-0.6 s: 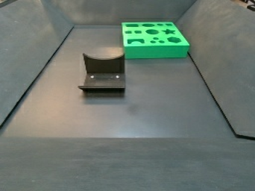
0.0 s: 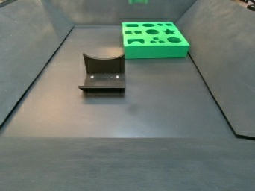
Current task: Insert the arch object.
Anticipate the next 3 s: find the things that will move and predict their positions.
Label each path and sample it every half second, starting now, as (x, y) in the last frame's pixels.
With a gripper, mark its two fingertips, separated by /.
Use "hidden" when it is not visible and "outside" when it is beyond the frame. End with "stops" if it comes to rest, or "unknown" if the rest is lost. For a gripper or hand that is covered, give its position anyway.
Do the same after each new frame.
green arch block: (138, 1) (139, 9) (136, 22) (137, 26) (137, 27) (136, 32) (136, 38)
robot gripper: outside (128, 2)/(150, 2) (126, 20)/(147, 18) (127, 25)/(147, 24) (127, 26)/(147, 25) (127, 32)/(146, 31) (127, 38)/(145, 37)

